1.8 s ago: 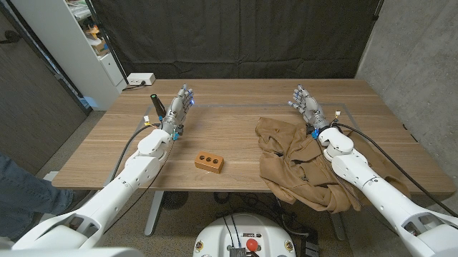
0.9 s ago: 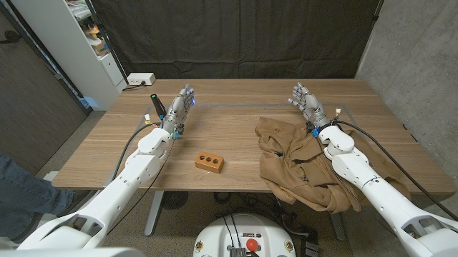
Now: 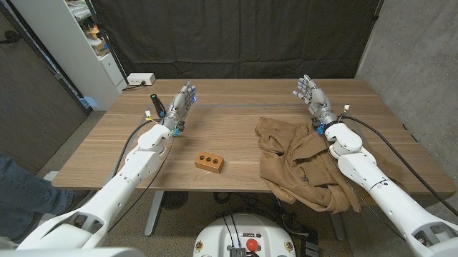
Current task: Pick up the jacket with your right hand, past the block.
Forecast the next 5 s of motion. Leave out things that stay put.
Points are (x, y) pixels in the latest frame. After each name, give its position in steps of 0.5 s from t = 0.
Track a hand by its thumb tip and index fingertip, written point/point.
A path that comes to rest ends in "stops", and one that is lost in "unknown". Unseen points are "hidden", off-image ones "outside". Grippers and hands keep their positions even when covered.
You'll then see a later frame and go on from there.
left robot hand: (185, 87)/(189, 82) (185, 86)/(189, 81) (185, 86)/(189, 81) (185, 85)/(189, 80) (186, 84)/(190, 79) (187, 84)/(192, 78) (189, 84)/(193, 78) (191, 84)/(195, 78) (192, 84)/(197, 78) stops
right robot hand: (293, 92)/(306, 75) (295, 89)/(308, 71) (296, 86)/(310, 70) (299, 86)/(313, 70) (301, 85)/(316, 70) (305, 85)/(320, 70) (310, 85)/(324, 70) (314, 85)/(326, 69) (319, 84)/(328, 68) (323, 85)/(330, 68) (325, 86)/(330, 69)

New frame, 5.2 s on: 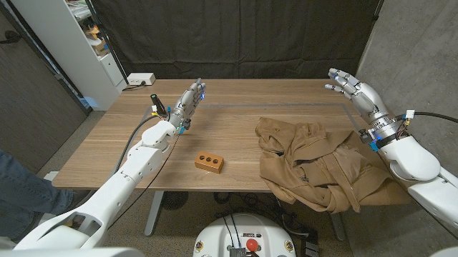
right robot hand: (326, 86)/(331, 69) (326, 86)/(329, 70) (327, 85)/(328, 70) (323, 88)/(323, 71) (318, 92)/(318, 74) (313, 97)/(314, 77) (308, 106)/(309, 85) (304, 115)/(305, 91) (303, 122)/(303, 96) (302, 128)/(301, 99) (303, 133)/(300, 103)

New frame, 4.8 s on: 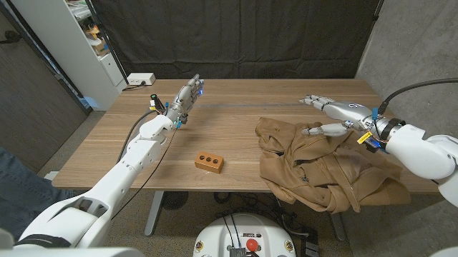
right robot hand: (303, 131)/(300, 101) (303, 137)/(299, 106) (304, 143)/(300, 112) (307, 150)/(301, 119) (308, 156)/(303, 124) (308, 161)/(303, 130) (309, 163)/(303, 133) (309, 168)/(303, 138) (308, 172)/(305, 142) stops

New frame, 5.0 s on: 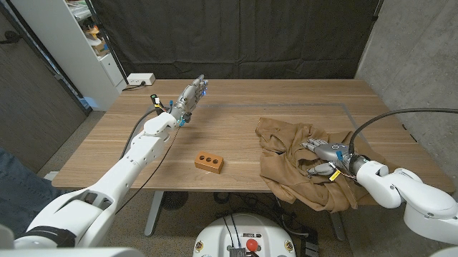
brown jacket: (326, 166) (325, 165) (324, 164) (324, 165) (325, 166) (329, 163) (332, 157) (334, 153) (336, 149) (340, 144) (343, 139)
right robot hand: (308, 172)/(302, 144) (306, 169)/(300, 144) (304, 167)/(300, 144) (304, 166)/(304, 145) (305, 166)/(307, 146) (314, 158)/(311, 139) (322, 146)/(313, 127) (325, 138)/(315, 119) (328, 131)/(316, 111) (333, 122)/(321, 102) (338, 114)/(326, 93)

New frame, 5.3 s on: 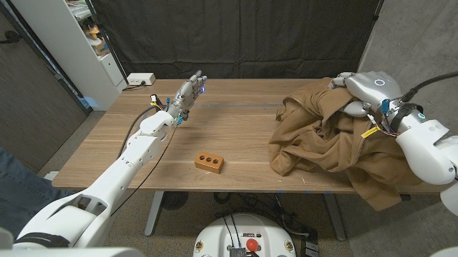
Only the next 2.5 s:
brown jacket: (345, 136) (350, 127) (355, 118) (359, 109) (363, 100) (366, 92)
right robot hand: (341, 109)/(329, 88) (348, 98)/(334, 76) (354, 87)/(340, 63) (359, 77)/(346, 51) (364, 68)/(351, 39) (369, 58)/(356, 28)

